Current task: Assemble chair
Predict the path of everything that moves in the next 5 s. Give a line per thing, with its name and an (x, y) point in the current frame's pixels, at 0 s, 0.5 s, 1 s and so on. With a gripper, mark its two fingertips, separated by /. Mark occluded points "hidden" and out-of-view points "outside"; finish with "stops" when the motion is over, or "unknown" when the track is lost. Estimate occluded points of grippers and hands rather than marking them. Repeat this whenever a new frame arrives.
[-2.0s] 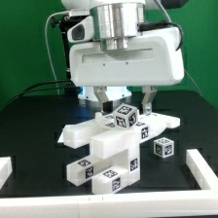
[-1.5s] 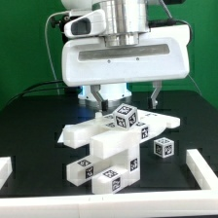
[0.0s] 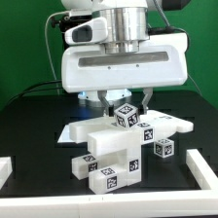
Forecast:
white chair assembly: (124, 146) (131, 147) (131, 147) (134, 147) (136, 147) (136, 152) (133, 153) stops
white cube nut with markers: (127, 116) (129, 117) (129, 117) (131, 117) (132, 118) (137, 120) (139, 121) stops
gripper: (114, 116)/(138, 114) (115, 116)/(142, 116) (114, 117)/(151, 114) (112, 117)/(149, 114) (122, 115)/(140, 114) (130, 117)/(147, 117) (130, 117)/(152, 118) (122, 118)/(162, 118) (121, 119)/(158, 117) (121, 121)/(153, 116) (123, 120)/(149, 117)

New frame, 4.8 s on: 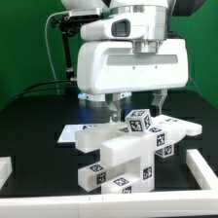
gripper: (121, 121)/(151, 116) (129, 119)/(145, 118) (130, 119)/(147, 119) (133, 118)/(148, 120) (122, 120)/(158, 121) (121, 125)/(159, 122) (122, 124)/(156, 121) (131, 123)/(148, 122) (134, 122)/(151, 123) (131, 122)/(157, 124) (125, 122)/(164, 121)

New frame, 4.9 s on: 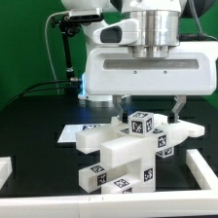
gripper: (126, 122)/(166, 121) (122, 122)/(157, 118) (129, 122)/(149, 119) (131, 121)/(148, 120) (136, 119)/(152, 122) (124, 118)/(161, 121) (120, 124)/(159, 122) (118, 125)/(153, 121) (128, 123)/(145, 123) (129, 122)/(146, 124) (131, 122)/(147, 125)

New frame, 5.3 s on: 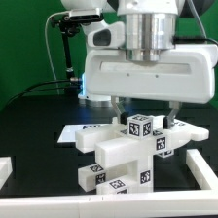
white cube nut with markers: (139, 127) (139, 127) (139, 127) (134, 128) (133, 128) (134, 128) (135, 129) (136, 129) (136, 129) (136, 129) (134, 129)
gripper: (129, 125)/(162, 128) (129, 127)/(167, 125) (114, 126)/(148, 121) (121, 126)/(142, 123) (120, 125)/(143, 124) (122, 124)/(145, 126) (127, 124)/(146, 128) (115, 126)/(156, 126) (115, 131)/(152, 127) (125, 130)/(143, 129) (125, 129)/(143, 130)

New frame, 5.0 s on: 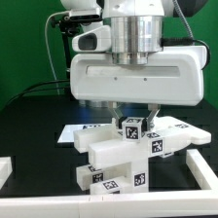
gripper: (125, 129)/(143, 130) (127, 128)/(141, 131) (122, 126)/(148, 130) (115, 129)/(156, 129) (116, 135)/(154, 131) (127, 133)/(145, 133) (126, 133)/(142, 135) (126, 132)/(137, 136) (129, 132)/(135, 137) (123, 129)/(154, 136) (120, 120)/(154, 124)

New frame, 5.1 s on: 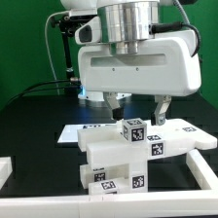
gripper: (120, 120)/(154, 124) (130, 100)/(165, 101) (131, 98)/(167, 99) (131, 98)/(167, 99) (138, 94)/(178, 91) (149, 82)/(191, 77) (149, 94)/(187, 91) (156, 94)/(194, 92) (153, 104)/(187, 102) (149, 116)/(182, 115) (149, 138)/(181, 138)

